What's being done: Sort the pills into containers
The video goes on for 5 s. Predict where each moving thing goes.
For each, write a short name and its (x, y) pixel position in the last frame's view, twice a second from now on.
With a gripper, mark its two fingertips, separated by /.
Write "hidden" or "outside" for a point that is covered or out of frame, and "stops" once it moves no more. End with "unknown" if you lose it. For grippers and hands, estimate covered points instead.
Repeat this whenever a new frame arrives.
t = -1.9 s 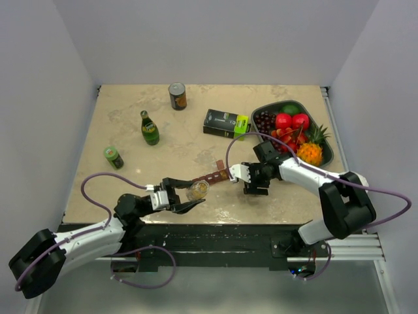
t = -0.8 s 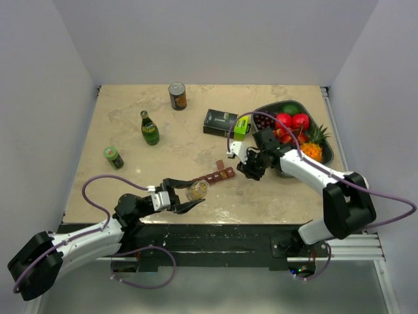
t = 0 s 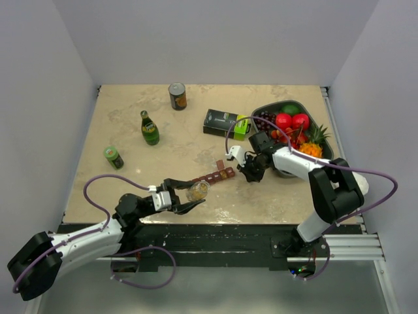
small bottle cap with orange label: (250, 179) (236, 167) (229, 188) (228, 195) stops
robot's right gripper: (249, 180)/(249, 180) (235, 162)/(235, 162) (227, 192)/(227, 192) (226, 196)/(226, 196) (224, 197)/(224, 197) (224, 197)/(224, 197) (224, 197)/(224, 197) (226, 194)/(227, 193) (227, 192)/(228, 192) (230, 186)/(231, 184) (230, 192)/(234, 177)

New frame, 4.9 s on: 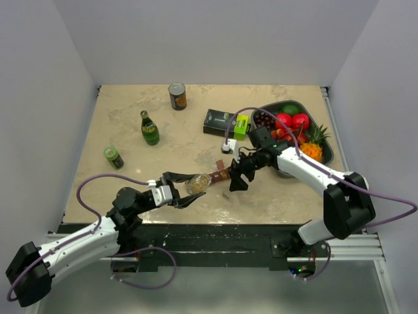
small bottle cap with orange label: (226, 194) hidden hidden hidden (230, 186) (231, 183) (235, 181) (238, 180) (240, 179) hidden hidden
robot's right gripper: (231, 189)/(234, 175) (224, 198)/(229, 179) (224, 198)/(230, 183) (228, 192)/(231, 185) (232, 187)/(234, 183) (232, 184)/(234, 181) (235, 183)/(237, 181) (238, 181)/(240, 179) (240, 181)/(242, 179) stops

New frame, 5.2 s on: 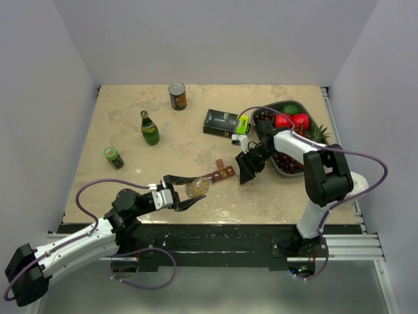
clear pill bottle: (199, 187) (199, 187) (199, 187) (199, 186) (200, 185) (200, 185) (200, 175) (200, 164) (203, 157) (207, 153) (207, 153)
small bottle cap with orange label: hidden (241, 179) hidden hidden hidden hidden hidden (221, 126) (217, 129) (211, 134) (208, 139)
robot's left gripper: (201, 179)/(205, 194) (201, 179)/(205, 195) (201, 179)/(206, 195) (201, 178)/(206, 193) (201, 178)/(206, 193) (201, 178)/(206, 193) (202, 176)/(207, 191) (201, 156)/(208, 171) (206, 149)/(214, 162) (209, 147)/(217, 160) (210, 147)/(217, 160)
robot's right gripper: (241, 183)/(247, 176) (249, 172)/(251, 152) (240, 189)/(231, 169) (241, 187)/(233, 167) (242, 186)/(235, 167) (242, 184)/(239, 175) (238, 163)/(237, 154) (222, 130)/(222, 119) (214, 139)/(210, 129) (209, 143)/(205, 134) (207, 149)/(203, 140)

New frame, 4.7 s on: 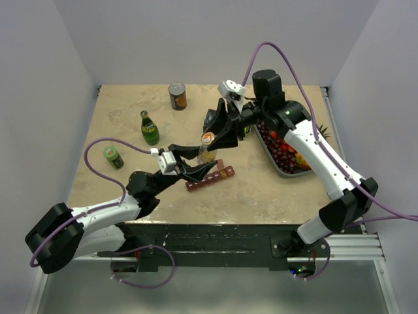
clear pill bottle: (207, 153) (206, 152) (204, 152) (202, 152) (203, 157) (207, 165) (210, 168) stops
small bottle cap with orange label: (208, 138) (207, 141) (205, 141) (203, 142) (205, 148) (214, 157) (218, 160) stops
robot's left gripper: (210, 147)/(217, 160) (209, 146)/(216, 160) (207, 146)/(214, 159) (205, 145)/(213, 159) (205, 151)/(211, 165) (210, 161)/(215, 175) stops
robot's right gripper: (207, 147)/(203, 137) (206, 149)/(202, 140) (208, 150)/(203, 138) (211, 155)/(201, 134) (225, 147)/(220, 120) (231, 164)/(223, 137) (229, 170)/(219, 145) (223, 175)/(213, 153) (222, 172)/(215, 154) (219, 168)/(215, 158) (219, 164)/(216, 155)

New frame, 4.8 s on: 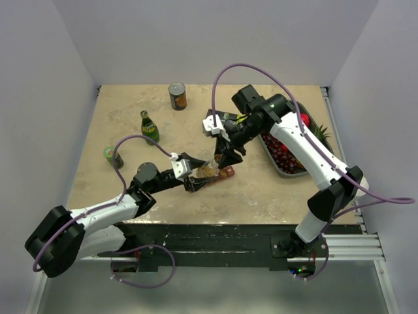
small bottle cap with orange label: (218, 159) (216, 159) (215, 159) (214, 159) (214, 160) (216, 161) (216, 162) (213, 159) (210, 156) (213, 162) (215, 167)
robot's left gripper: (210, 163)/(214, 177) (210, 164)/(215, 177) (210, 164)/(214, 177) (207, 166)/(212, 178) (203, 160)/(210, 171) (205, 163)/(211, 175) (210, 170)/(213, 183) (209, 171)/(213, 184) (202, 162)/(209, 173) (204, 166)/(210, 179) (206, 171)/(212, 184)
robot's right gripper: (219, 166)/(216, 156) (216, 167)/(212, 157) (215, 165)/(212, 155) (212, 167)/(211, 158) (203, 163)/(212, 155) (214, 156)/(216, 135) (228, 181)/(214, 159) (219, 173)/(215, 164) (206, 169)/(212, 157) (224, 168)/(219, 144) (232, 175)/(220, 150)

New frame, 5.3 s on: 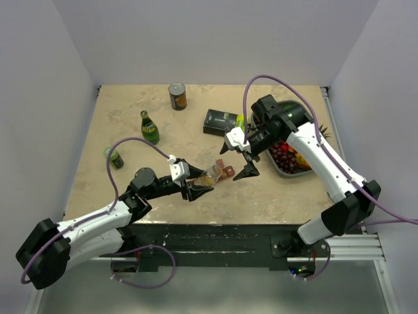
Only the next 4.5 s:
robot's left gripper: (209, 174)/(213, 187) (212, 177)/(215, 190) (212, 177)/(215, 189) (207, 170)/(214, 180) (208, 175)/(213, 187) (212, 180)/(215, 193) (213, 180)/(215, 193) (206, 172)/(212, 183) (203, 175)/(209, 186) (209, 184)/(212, 196)
robot's right gripper: (233, 179)/(221, 154) (225, 185)/(213, 165) (219, 179)/(214, 169) (210, 170)/(214, 160) (222, 168)/(221, 145) (229, 188)/(216, 165) (220, 185)/(213, 173) (210, 173)/(211, 166) (217, 169)/(217, 148) (225, 189)/(212, 167)

